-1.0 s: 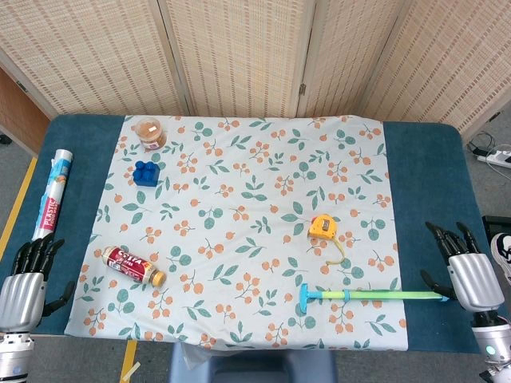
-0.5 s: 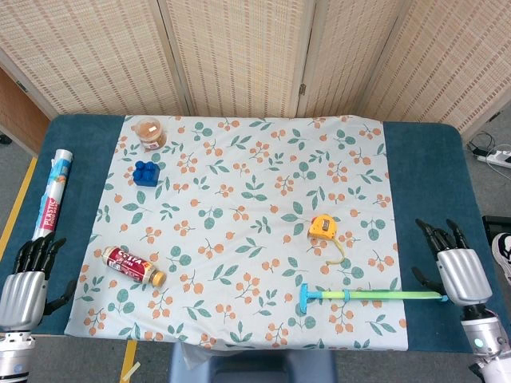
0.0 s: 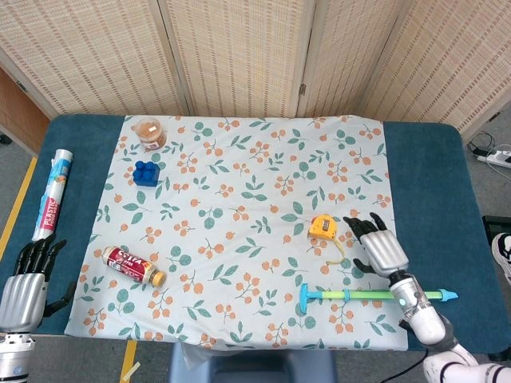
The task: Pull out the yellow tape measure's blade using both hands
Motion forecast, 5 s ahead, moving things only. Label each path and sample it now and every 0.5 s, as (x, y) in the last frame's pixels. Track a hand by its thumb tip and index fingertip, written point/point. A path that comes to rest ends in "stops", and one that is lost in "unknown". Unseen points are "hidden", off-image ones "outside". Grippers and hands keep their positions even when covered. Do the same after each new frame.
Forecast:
yellow tape measure: (323, 227) (323, 227) (320, 227) (304, 229) (267, 239) (239, 251) (232, 254) (232, 255) (234, 255) (236, 253) (242, 248)
left robot hand: (74, 283)/(65, 241) (74, 285)/(65, 243) (77, 282)/(70, 240) (106, 270)/(100, 227) (176, 262)/(180, 215) (214, 269)/(224, 222) (228, 270)/(240, 225) (226, 267)/(236, 222) (220, 259)/(227, 225) (212, 251)/(218, 240) (203, 244)/(208, 239)
right robot hand: (355, 260)/(344, 218) (335, 247)/(323, 207) (324, 243)/(314, 210) (306, 243)/(300, 215) (266, 255)/(261, 224) (238, 267)/(232, 234) (232, 270)/(227, 237) (232, 271)/(226, 239) (233, 271)/(226, 239) (235, 268)/(229, 237) (242, 263)/(236, 232)

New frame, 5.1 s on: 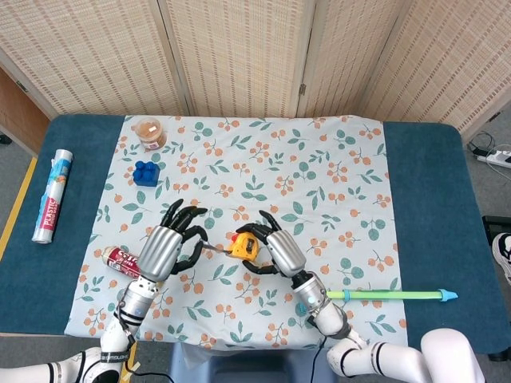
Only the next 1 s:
yellow tape measure: (244, 247) (278, 238) (319, 236)
left robot hand: (201, 243)/(206, 239) (166, 227)/(172, 222) (133, 211)/(139, 206)
right robot hand: (244, 262)/(237, 231) (279, 253)/(273, 223) (319, 251)/(313, 220)

